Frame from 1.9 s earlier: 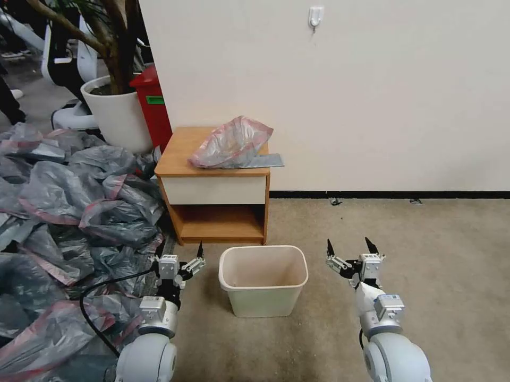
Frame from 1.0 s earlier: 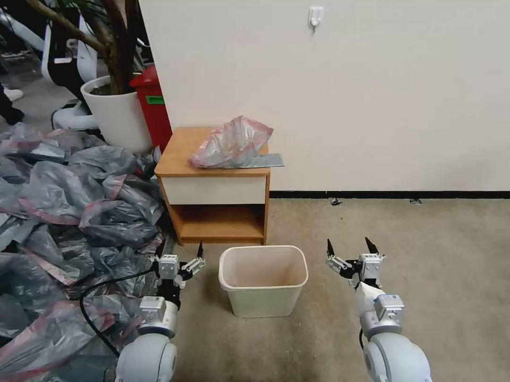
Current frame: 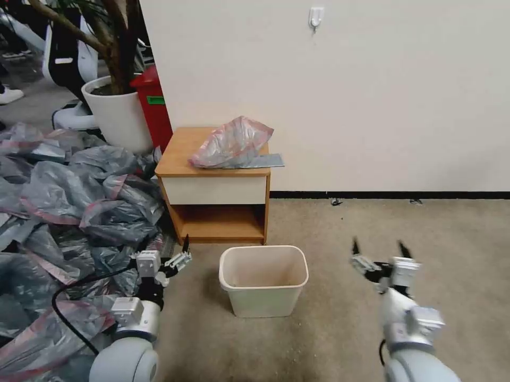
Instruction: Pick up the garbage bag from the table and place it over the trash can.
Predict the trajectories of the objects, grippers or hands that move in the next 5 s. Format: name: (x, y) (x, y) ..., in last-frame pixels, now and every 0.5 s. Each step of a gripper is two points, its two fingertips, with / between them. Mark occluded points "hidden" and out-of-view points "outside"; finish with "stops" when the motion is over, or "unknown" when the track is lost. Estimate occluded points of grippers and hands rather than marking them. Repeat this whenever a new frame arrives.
gray garbage bag with red trim: (234, 146) (234, 146) (234, 146) (234, 146) (234, 146) (234, 146) (234, 146) (234, 146) (236, 146) (232, 150) (223, 188)
robot's left gripper: (150, 238)/(188, 237) (154, 241)/(192, 241) (150, 243)/(187, 241) (145, 243)/(182, 241) (135, 248)/(173, 243) (128, 248)/(167, 243) (133, 249)/(172, 244) (130, 250)/(169, 245) (123, 248)/(163, 243) stops
robot's right gripper: (404, 242)/(360, 237) (391, 231)/(350, 225) (341, 213)/(318, 196) (293, 194)/(287, 167) (278, 181)/(272, 156) (278, 174)/(272, 149) (279, 171)/(273, 149) (276, 168)/(272, 153) (277, 160)/(276, 157) (277, 157)/(277, 157) (269, 172)/(269, 172)

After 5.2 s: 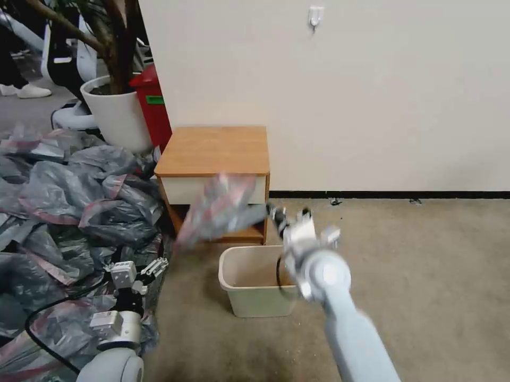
gray garbage bag with red trim: (219, 210) (215, 260) (218, 261) (221, 260) (231, 259) (237, 259) (241, 259) (244, 261) (246, 263) stops
robot's left gripper: (121, 247)/(161, 242) (125, 246)/(165, 242) (129, 245)/(168, 241) (138, 246)/(176, 244) (151, 239)/(187, 238) (213, 254)/(239, 261) (204, 265)/(231, 265) (208, 269)/(229, 268) (214, 269)/(226, 269) (217, 270)/(228, 270) (220, 273)/(228, 272)
robot's right gripper: (269, 194)/(269, 194) (261, 264)/(261, 264) (272, 263)/(270, 261) (286, 261)/(272, 250) (303, 246)/(281, 229) (318, 242)/(297, 223) (320, 245)/(298, 226) (321, 248)/(300, 229) (322, 248)/(302, 230) stops

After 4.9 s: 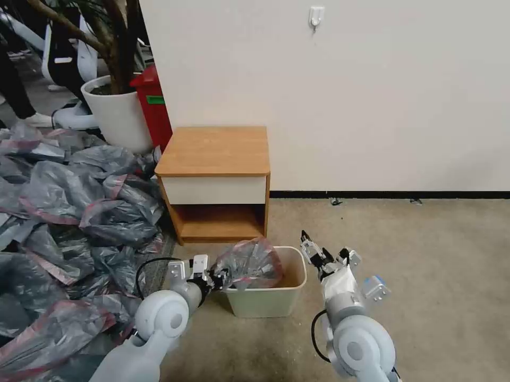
gray garbage bag with red trim: (248, 266) (249, 270) (249, 274) (244, 268) (240, 263) (241, 264) (241, 265) (241, 268) (238, 272) stops
cream plastic trash can: (261, 281) (261, 282) (259, 285) (254, 278) (249, 271) (252, 272) (254, 273) (254, 276) (253, 281) stops
robot's left gripper: (219, 272)/(227, 271) (220, 274)/(229, 273) (223, 274)/(225, 274) (217, 261)/(218, 261) (214, 261)/(215, 261) (215, 261)/(216, 261) (215, 264)/(216, 264) (217, 266)/(218, 266) (215, 270)/(216, 270) (215, 273)/(216, 273) (211, 268)/(212, 269)
robot's right gripper: (324, 250)/(304, 232) (325, 250)/(305, 232) (325, 249)/(306, 232) (315, 235)/(288, 226) (273, 252)/(244, 259) (276, 256)/(249, 261) (274, 257)/(248, 262) (262, 257)/(249, 260) (253, 258)/(253, 258) (241, 246)/(241, 246) (245, 248)/(245, 248)

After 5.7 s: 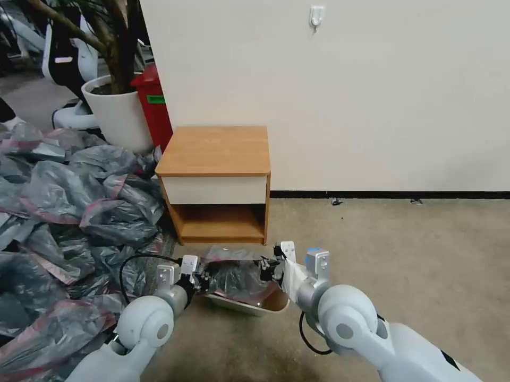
gray garbage bag with red trim: (239, 277) (241, 279) (244, 282) (246, 284) (249, 285) (245, 271) (243, 257) (242, 250) (244, 243) (246, 235) (245, 233)
cream plastic trash can: (248, 283) (248, 286) (251, 292) (255, 298) (257, 302) (252, 286) (246, 270) (241, 261) (239, 250) (238, 239) (237, 236)
robot's left gripper: (209, 269)/(210, 269) (209, 272)/(210, 272) (217, 272)/(218, 273) (222, 273)/(223, 273) (225, 274)/(226, 275) (220, 261)/(221, 261) (213, 243)/(214, 244) (206, 235)/(207, 235) (202, 233)/(203, 233) (204, 233)/(205, 233) (200, 230)/(200, 230)
robot's right gripper: (252, 255)/(252, 255) (260, 258)/(260, 258) (272, 253)/(271, 253) (278, 257)/(278, 257) (282, 261)/(282, 261) (293, 268)/(292, 268) (306, 266)/(304, 266) (307, 268)/(305, 268) (304, 273)/(302, 273) (297, 267)/(295, 266) (293, 242)/(282, 233)

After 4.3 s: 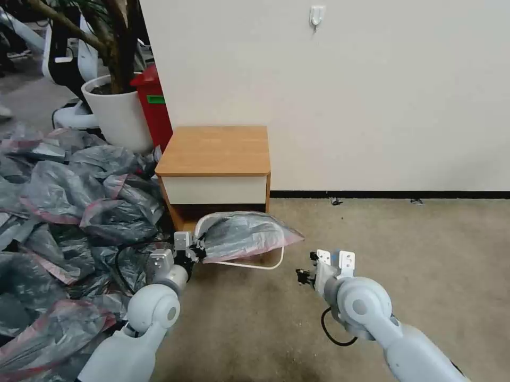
gray garbage bag with red trim: (247, 236) (245, 233) (244, 232) (244, 230) (247, 228) (250, 229) (251, 230) (251, 230) (251, 229) (251, 226) (252, 222)
cream plastic trash can: (239, 241) (237, 236) (237, 234) (237, 233) (237, 232) (240, 233) (242, 234) (243, 233) (243, 233) (243, 230) (243, 228)
robot's right gripper: (297, 270)/(296, 270) (297, 251)/(288, 247) (303, 240)/(285, 223) (308, 245)/(291, 225) (283, 244)/(268, 224) (274, 244)/(260, 223) (273, 239)/(261, 222) (271, 230)/(267, 225) (274, 225)/(274, 224) (278, 221)/(278, 220) (285, 223)/(285, 223)

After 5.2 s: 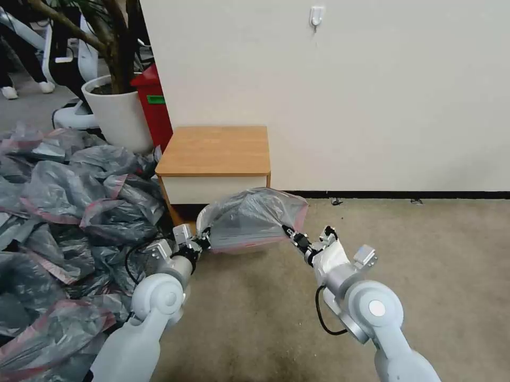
gray garbage bag with red trim: (253, 220) (253, 222) (250, 223) (250, 224) (251, 226) (251, 228) (249, 238) (244, 248) (236, 251) (228, 250) (228, 251)
cream plastic trash can: (243, 227) (242, 228) (241, 228) (242, 228) (242, 228) (244, 230) (246, 241) (242, 251) (233, 254) (225, 251) (225, 251)
robot's left gripper: (207, 228)/(208, 228) (206, 227)/(207, 227) (204, 230)/(205, 230) (204, 230)/(205, 230) (204, 232)/(205, 231) (207, 234)/(208, 234) (213, 242)/(213, 242) (210, 251)/(211, 250) (194, 247)/(195, 247) (188, 241)/(189, 241) (191, 239)/(192, 239)
robot's right gripper: (287, 225)/(287, 225) (289, 232)/(289, 231) (288, 230)/(288, 230) (289, 234)/(289, 234) (292, 237)/(292, 237) (293, 238)/(293, 238) (294, 244)/(294, 244) (304, 246)/(297, 242) (318, 249)/(298, 247) (296, 246)/(283, 252) (289, 256)/(283, 263)

